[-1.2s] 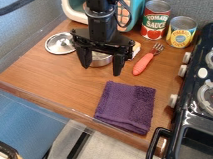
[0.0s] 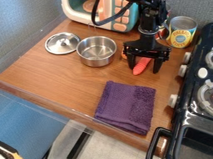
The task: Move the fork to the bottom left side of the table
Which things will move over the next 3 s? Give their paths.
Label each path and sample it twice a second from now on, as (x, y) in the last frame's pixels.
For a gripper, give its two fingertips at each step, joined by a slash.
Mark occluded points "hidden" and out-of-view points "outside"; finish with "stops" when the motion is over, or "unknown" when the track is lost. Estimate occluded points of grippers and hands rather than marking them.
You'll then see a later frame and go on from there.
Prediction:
fork with coral-red handle: (147, 60) (146, 62) (117, 44) (66, 44) (54, 56) (53, 67) (53, 74)
black robot gripper: (132, 69)/(155, 73) (134, 73)/(150, 76) (106, 53)/(122, 55) (48, 53)/(65, 57) (34, 66)/(50, 69) (35, 76)/(50, 80) (36, 83)/(50, 86)

